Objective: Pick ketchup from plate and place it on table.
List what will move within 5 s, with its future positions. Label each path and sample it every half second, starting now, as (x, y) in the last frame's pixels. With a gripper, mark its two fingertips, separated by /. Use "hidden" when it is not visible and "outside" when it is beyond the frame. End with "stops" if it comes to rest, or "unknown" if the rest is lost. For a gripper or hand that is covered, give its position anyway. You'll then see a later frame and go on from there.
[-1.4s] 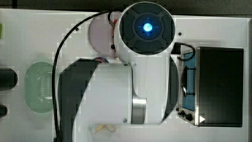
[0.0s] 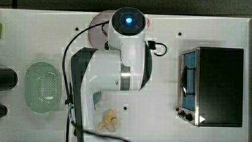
red ketchup bottle: hidden hidden hidden hidden (120, 31) hidden hidden hidden hidden (141, 54) hidden
gripper: (130, 69)/(114, 54) (126, 60)/(109, 52) (126, 50)/(109, 47) (127, 43)/(111, 41) (129, 41)/(114, 40) (127, 38)/(116, 37) (126, 36)/(115, 35) (126, 39)/(113, 37) (142, 40)/(126, 36) (147, 67)/(133, 63) (143, 83)/(131, 79)

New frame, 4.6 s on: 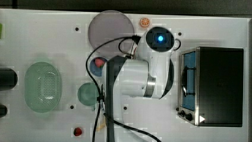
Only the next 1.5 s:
gripper: (147, 70)/(133, 66) (143, 83)/(131, 80) (144, 89)/(128, 85) (148, 75)/(130, 65)

